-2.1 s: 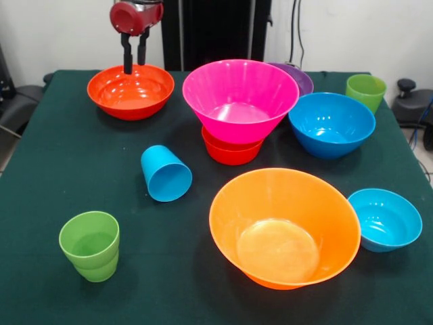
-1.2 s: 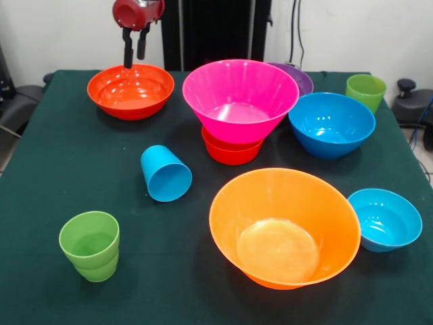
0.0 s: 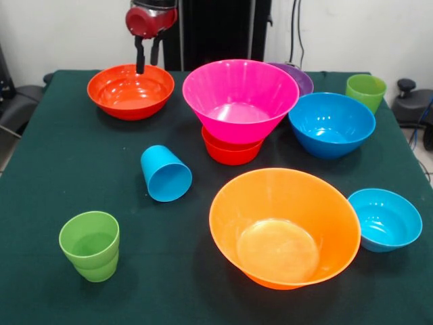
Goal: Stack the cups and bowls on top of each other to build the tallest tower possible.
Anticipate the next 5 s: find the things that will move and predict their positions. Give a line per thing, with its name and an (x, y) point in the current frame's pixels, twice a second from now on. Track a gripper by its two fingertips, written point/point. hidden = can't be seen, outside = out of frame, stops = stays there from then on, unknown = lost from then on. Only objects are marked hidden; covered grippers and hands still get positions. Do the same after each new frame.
gripper: (155, 64)/(146, 70) (168, 62)/(156, 71) (192, 61)/(182, 71) (202, 70)/(195, 80) (201, 75)/(194, 83) (201, 79)/(195, 87) (190, 85)/(186, 92) (165, 87)/(159, 93) (151, 88)/(145, 93) (142, 91)/(136, 97) (137, 94)/(131, 100)

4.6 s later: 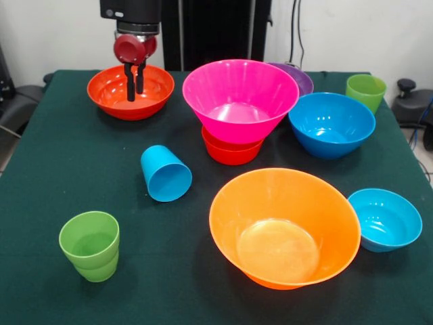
shallow red-orange bowl: (131, 92) (131, 92) (130, 93) (129, 94) (128, 96) (124, 101) stops
gripper: (141, 93)/(135, 98) (133, 96)/(128, 102) (134, 104)/(129, 110) (135, 108)/(131, 114) (134, 110)/(130, 116) (119, 112)/(114, 117) (99, 106)/(91, 110) (112, 110)/(106, 114) (115, 118)/(102, 125) (167, 107)/(150, 122) (187, 111)/(169, 126)

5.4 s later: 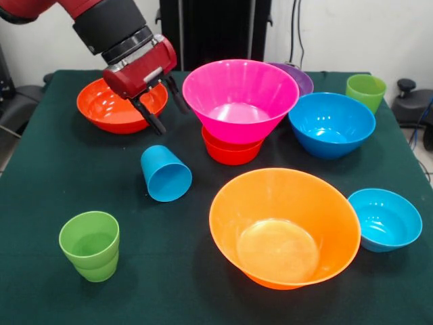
gripper: (187, 112)/(169, 127) (135, 122)/(116, 132) (76, 121)/(54, 128) (42, 107)/(16, 112) (11, 97)/outside (12, 96)/outside (41, 93)/(18, 100) (60, 90)/(39, 97) (60, 88)/(40, 96) (66, 87)/(47, 95) (82, 84)/(66, 93)

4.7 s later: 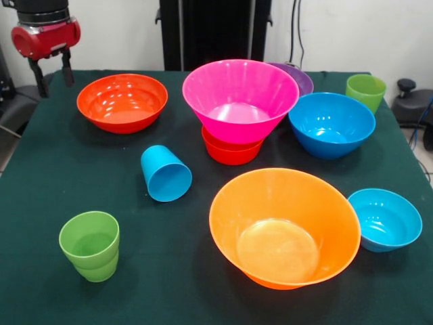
shallow red-orange bowl: (122, 103) (122, 103) (122, 103) (126, 100) (127, 100) (127, 100) (130, 100) (138, 101) (130, 93) (111, 82) (100, 72)
gripper: (69, 86)/(52, 94) (87, 84)/(72, 92) (102, 98)/(87, 107) (129, 122)/(116, 132) (132, 125)/(118, 135) (131, 126)/(119, 134) (130, 126)/(119, 134) (132, 129)/(126, 133) (117, 114)/(117, 114) (94, 89)/(94, 89) (72, 76)/(72, 76)

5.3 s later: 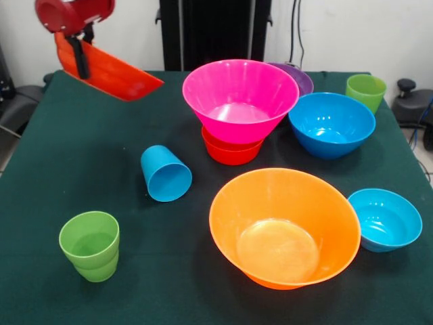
shallow red-orange bowl: (105, 70) (122, 40) (101, 1) hidden hidden hidden hidden hidden (222, 3) (219, 9) (218, 14)
gripper: (87, 74)/(87, 74) (109, 51)/(109, 51) outside outside outside outside outside outside outside outside (200, 5)/(200, 5)

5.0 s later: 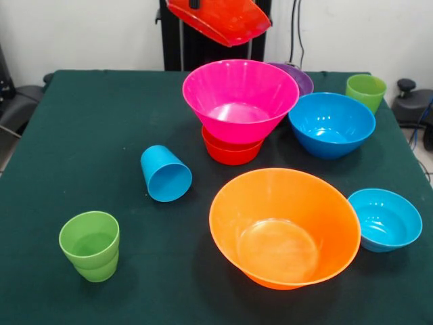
shallow red-orange bowl: (218, 14) (223, 26) (227, 28) (227, 31) (221, 36) (224, 40) (228, 42) (240, 47) (249, 53) (249, 59) (252, 68)
gripper: (201, 7)/(201, 7) (210, 23)/(210, 23) (217, 30)/(217, 30) (216, 32)/(216, 32) (209, 39)/(209, 39) (213, 46)/(213, 46) (220, 49)/(220, 49) (235, 55)/(235, 55) (244, 57)/(244, 57) (245, 67)/(245, 67) (249, 75)/(249, 75)

